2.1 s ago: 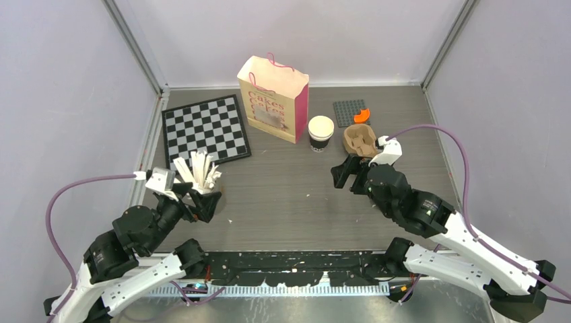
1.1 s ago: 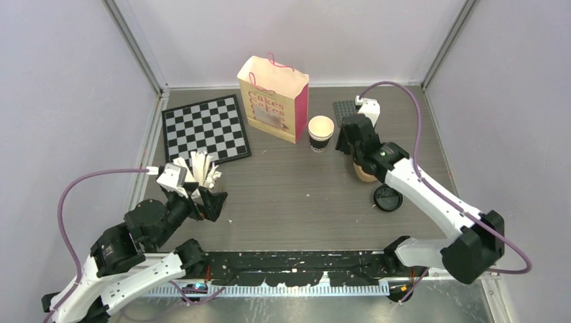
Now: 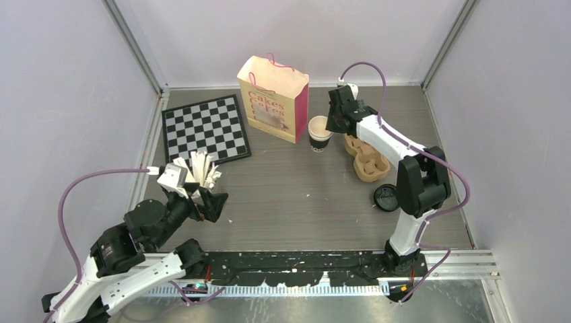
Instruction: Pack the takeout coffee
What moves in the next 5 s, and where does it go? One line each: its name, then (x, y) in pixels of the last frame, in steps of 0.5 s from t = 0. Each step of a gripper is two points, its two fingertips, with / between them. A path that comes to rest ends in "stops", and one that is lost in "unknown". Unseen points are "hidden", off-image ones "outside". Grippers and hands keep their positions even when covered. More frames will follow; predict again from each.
black paper cup (outer): (320, 134) (323, 145) (311, 172) (308, 185) (307, 195) stops
black paper cup (inner): (320, 131) (323, 142) (314, 169) (311, 182) (310, 192) (311, 195) (312, 197) (312, 200) (313, 198) stops
robot's left gripper: (201, 183)/(228, 192) (204, 183)/(231, 193) (232, 181)/(254, 191) (277, 184)/(297, 188) (279, 188)/(296, 187) (286, 190)/(303, 189) (289, 196)/(304, 195) (287, 197)/(301, 197) (286, 199)/(298, 200) (303, 181)/(315, 181) (305, 186)/(315, 186)
robot's right gripper: (330, 127)/(334, 127) (336, 135)/(336, 135) (330, 165)/(330, 165) (325, 180)/(325, 180) (326, 191)/(327, 191) (326, 193)/(327, 194) (326, 198)/(332, 200) (328, 192)/(334, 194) (325, 196)/(325, 196) (321, 189)/(321, 189) (318, 194)/(318, 194)

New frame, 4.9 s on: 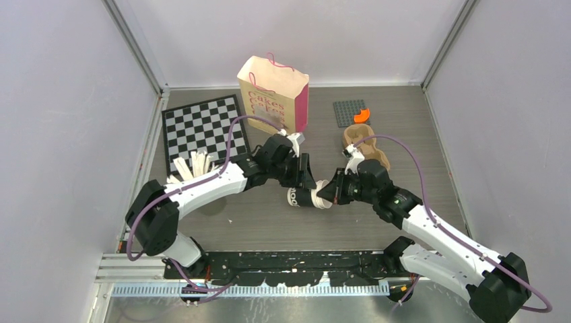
black paper cup (outer): (306, 195) (308, 196) (305, 197) (303, 197) (295, 194) (287, 190) (284, 189) (284, 188) (281, 186) (279, 193) (278, 201)
black paper cup (inner): (314, 195) (316, 195) (316, 195) (317, 195) (314, 191) (311, 186) (321, 186) (341, 187) (348, 187) (349, 182) (336, 158)
robot's left gripper: (304, 185)/(315, 186) (305, 188)/(316, 188) (305, 188)/(315, 189) (303, 187)/(313, 187) (294, 185)/(305, 186) (267, 183)/(276, 183) (264, 189)/(273, 190) (288, 171)/(300, 173) (288, 174)/(298, 178) (288, 175)/(288, 175) (274, 181)/(275, 181)
robot's right gripper: (319, 194)/(319, 194) (318, 195)/(318, 195) (320, 195)/(320, 195) (321, 193)/(321, 193) (319, 188)/(319, 188) (315, 185)/(315, 185) (314, 183)/(314, 183) (338, 184)/(338, 184) (348, 187)/(348, 187) (348, 183)/(348, 183) (332, 156)/(332, 156)

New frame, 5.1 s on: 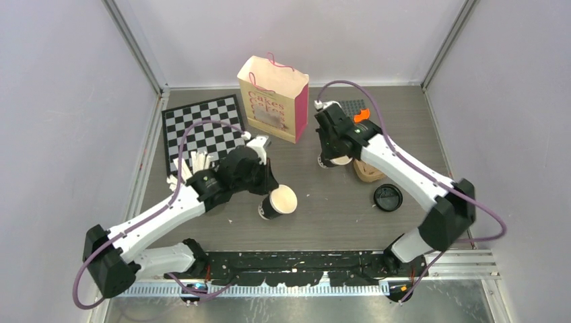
black paper cup (outer): (277, 203) (296, 199) (298, 198) (291, 196) stops
robot's left gripper: (277, 184)/(277, 184) (290, 183)/(290, 183) (293, 181)/(294, 182) (283, 181)/(292, 182) (265, 149)/(288, 156) (230, 184)/(255, 196) (225, 187)/(250, 200) stops
robot's right gripper: (330, 153)/(330, 153) (324, 148)/(325, 148) (320, 148)/(325, 146) (319, 144)/(329, 141) (353, 162)/(359, 163) (382, 189)/(388, 191) (376, 191)/(381, 193) (375, 195)/(378, 196) stops

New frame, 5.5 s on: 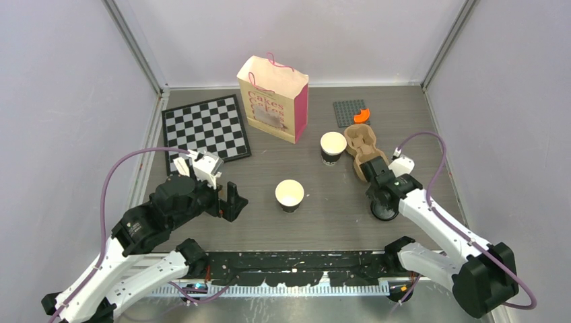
black plastic lid: (385, 206) (385, 206) (385, 206) (384, 206) (384, 205) (378, 199) (347, 182) (318, 196) (324, 221) (332, 232) (332, 230)
robot's left gripper: (223, 187)/(248, 199) (223, 187)/(248, 199) (223, 187)/(248, 199) (223, 187)/(248, 199) (223, 186)/(248, 199) (222, 186)/(247, 198) (252, 188)/(263, 212) (275, 177)/(283, 207) (268, 165)/(285, 189) (249, 174)/(269, 192) (242, 177)/(263, 195)
robot's right gripper: (376, 195)/(379, 196) (373, 196)/(378, 199) (373, 199)/(375, 200) (374, 199)/(374, 199) (377, 194)/(377, 194) (379, 181)/(379, 181) (333, 177)/(333, 177) (305, 184)/(305, 184) (310, 175)/(312, 175) (337, 211)/(346, 212) (341, 227)/(350, 227)

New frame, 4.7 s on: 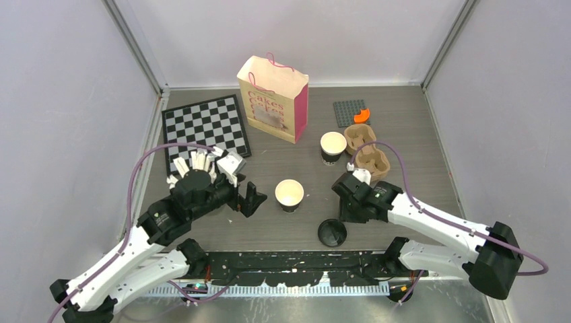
black plastic lid: (332, 232) (331, 228) (328, 220) (309, 200) (291, 185) (285, 192) (285, 196) (283, 198) (283, 198) (283, 199) (283, 185)
robot's left gripper: (246, 177)/(266, 195) (242, 177)/(263, 195) (243, 179)/(263, 196) (258, 178)/(274, 197) (278, 179)/(284, 211) (277, 179)/(282, 216) (280, 182)/(284, 219) (281, 181)/(285, 218) (281, 181)/(284, 217) (281, 182)/(284, 214) (275, 174)/(283, 201)
robot's right gripper: (341, 218)/(350, 219) (342, 226)/(347, 227) (342, 223)/(343, 223) (323, 195)/(324, 195) (293, 189)/(293, 190) (287, 194)/(287, 195) (288, 199)/(288, 199) (286, 201)/(286, 201) (285, 201)/(285, 201) (286, 201)/(285, 202) (301, 201)/(301, 204)

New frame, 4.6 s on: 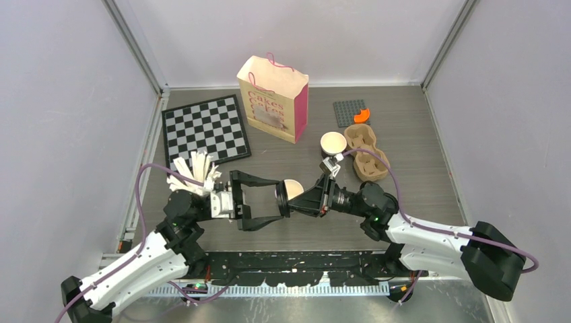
black plastic lid: (283, 199) (283, 182) (286, 178) (289, 189) stops
robot's left gripper: (280, 183)/(284, 214) (273, 166)/(283, 191) (280, 173)/(296, 190) (283, 178)/(299, 194) (283, 181)/(299, 197) (283, 181)/(298, 198) (284, 182)/(299, 198) (284, 181)/(300, 198) (284, 178)/(301, 199) (286, 173)/(304, 194) (257, 151)/(283, 165)
robot's right gripper: (288, 202)/(287, 204) (309, 197)/(312, 200) (334, 201)/(349, 203) (344, 201)/(361, 202) (347, 202)/(364, 203) (348, 203)/(365, 204) (348, 202)/(365, 204) (348, 202)/(365, 204) (348, 203)/(365, 204) (345, 204)/(362, 205) (327, 202)/(344, 203)

